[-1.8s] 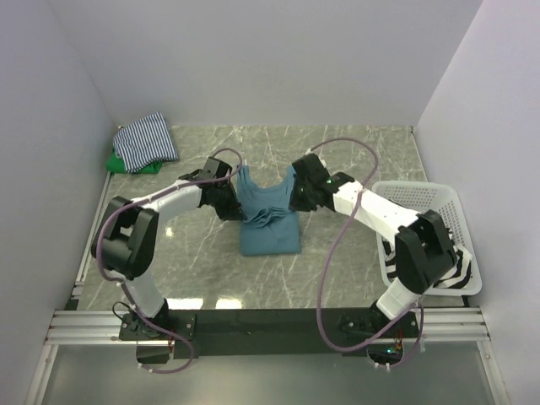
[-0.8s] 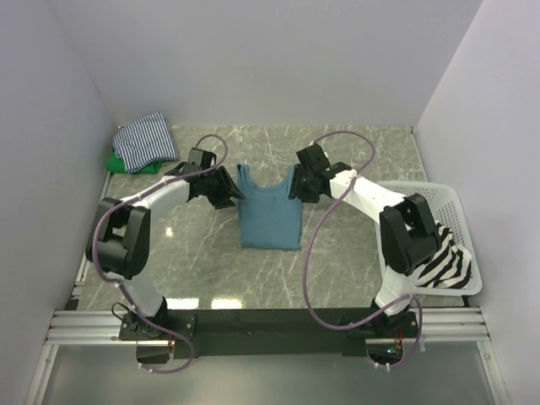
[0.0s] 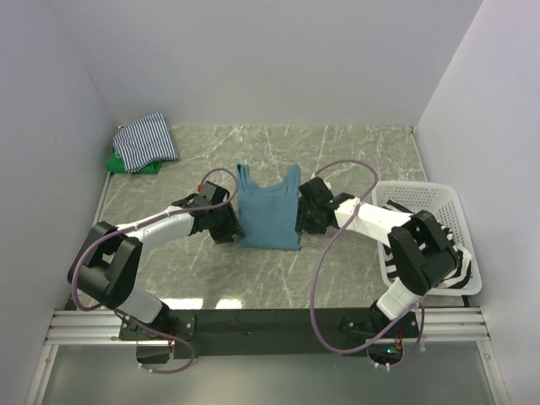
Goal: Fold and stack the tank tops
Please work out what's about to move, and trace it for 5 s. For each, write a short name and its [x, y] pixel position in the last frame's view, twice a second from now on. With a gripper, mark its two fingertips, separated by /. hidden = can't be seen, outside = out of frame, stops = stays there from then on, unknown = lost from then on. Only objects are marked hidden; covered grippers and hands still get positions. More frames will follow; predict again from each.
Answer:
blue tank top: [269, 213] [269, 213] [269, 214] [267, 222] [265, 224] [264, 226] [264, 201] [263, 196] [262, 229] [264, 250] [265, 236]
robot's left gripper: [234, 240]/[244, 234] [236, 247]/[246, 242] [242, 244]/[242, 244] [239, 256]/[239, 256] [237, 263]/[237, 263] [233, 220]/[233, 220] [242, 180]/[242, 180] [240, 189]/[240, 189] [234, 259]/[234, 259] [235, 279]/[235, 279] [240, 220]/[240, 220]
robot's right gripper: [297, 230]/[308, 231] [292, 245]/[303, 247] [293, 245]/[296, 246] [294, 256]/[294, 256] [294, 271]/[294, 271] [290, 225]/[290, 225] [285, 189]/[285, 189] [288, 191]/[288, 191] [285, 262]/[285, 262] [286, 288]/[286, 288] [288, 234]/[288, 234]

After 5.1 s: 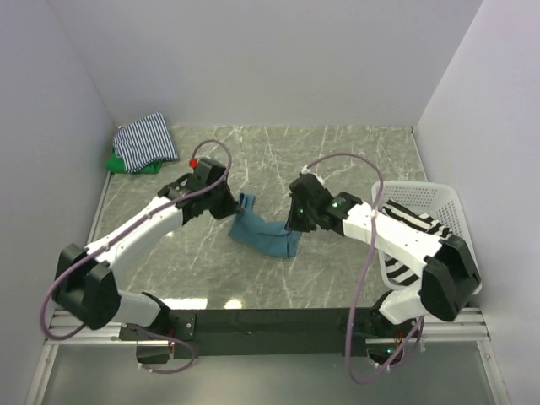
blue tank top: [265, 232] [271, 206] [278, 189] [285, 185] [282, 190] [275, 200] stops
robot's left gripper: [241, 209]/[241, 209] [252, 176]/[252, 176] [275, 152]/[278, 148] [263, 151]/[269, 145] [244, 183]/[249, 176] [227, 186]/[231, 179] [223, 184]/[229, 176] [241, 188]/[248, 181] [242, 191]/[248, 185] stops
robot's right gripper: [288, 227]/[288, 227] [294, 202]/[294, 202] [305, 194]/[305, 194] [313, 179]/[318, 182] [289, 188]/[296, 189] [255, 216]/[262, 217] [258, 195]/[266, 197] [290, 190]/[300, 193] [287, 188]/[297, 191] [286, 186]/[296, 189] [283, 182]/[293, 185]

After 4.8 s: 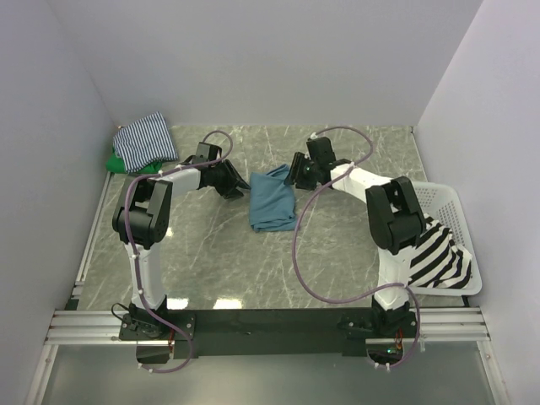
blue tank top: [273, 200] [273, 200] [275, 199] [284, 194] [288, 193] [288, 193] [291, 194] [295, 196] stops
robot's left gripper: [243, 194]/[250, 188] [243, 195]/[250, 189] [243, 195]/[250, 189] [245, 197]/[252, 191] [253, 194]/[260, 188] [262, 196]/[269, 190] [266, 190]/[273, 185] [268, 189]/[276, 184] [264, 192]/[276, 186] [265, 202]/[277, 195] [269, 210]/[279, 205]
robot's right gripper: [285, 183]/[295, 186] [281, 186]/[289, 188] [287, 177]/[287, 177] [296, 174]/[296, 174] [305, 180]/[315, 183] [307, 206]/[318, 208] [313, 215]/[313, 215] [316, 219]/[316, 219] [316, 220]/[322, 222] [304, 185]/[311, 187] [278, 183]/[282, 186]

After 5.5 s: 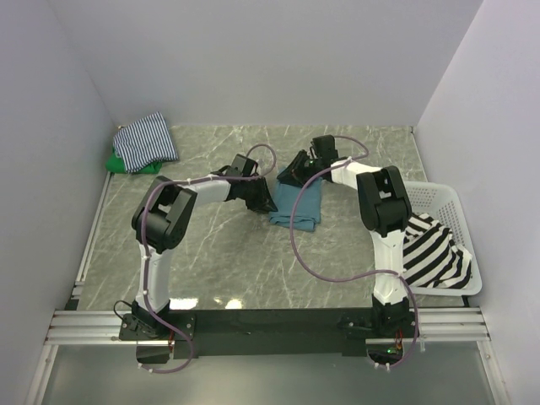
blue tank top: [297, 198] [297, 200] [297, 200] [296, 200] [296, 201] [295, 201] [281, 183] [248, 164] [216, 153] [187, 144] [170, 137]
robot's left gripper: [274, 213]/[276, 212] [274, 214]/[276, 213] [268, 218]/[279, 214] [262, 205]/[273, 200] [270, 206]/[281, 200] [276, 206]/[285, 201] [276, 189]/[276, 189] [213, 158]/[213, 158] [174, 140]/[174, 140] [176, 136]/[176, 136] [156, 130]/[156, 130]
robot's right gripper: [279, 177]/[282, 181] [279, 170]/[282, 174] [288, 161]/[291, 165] [279, 206]/[283, 208] [274, 224]/[278, 225] [272, 225]/[275, 226] [272, 227]/[280, 228] [277, 211]/[287, 212] [277, 215]/[286, 215] stops

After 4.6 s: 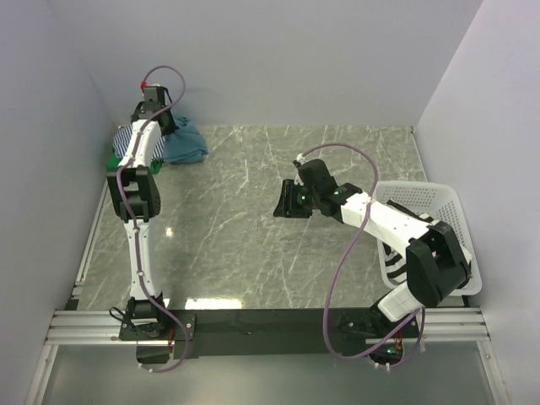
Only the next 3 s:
blue tank top: [182, 142] [166, 137] [154, 136] [146, 140] [142, 142] stops
robot's left gripper: [170, 132]/[170, 132] [153, 129]/[153, 129] [137, 134]/[137, 133] [126, 142]/[126, 142] [118, 148]/[119, 146] [106, 143]/[114, 132] [156, 135]/[167, 125]
robot's right gripper: [274, 214]/[284, 215] [273, 213]/[282, 214] [272, 214]/[282, 215] [272, 215]/[281, 215] [271, 217]/[281, 218] [271, 217]/[281, 217] [277, 202]/[289, 203]

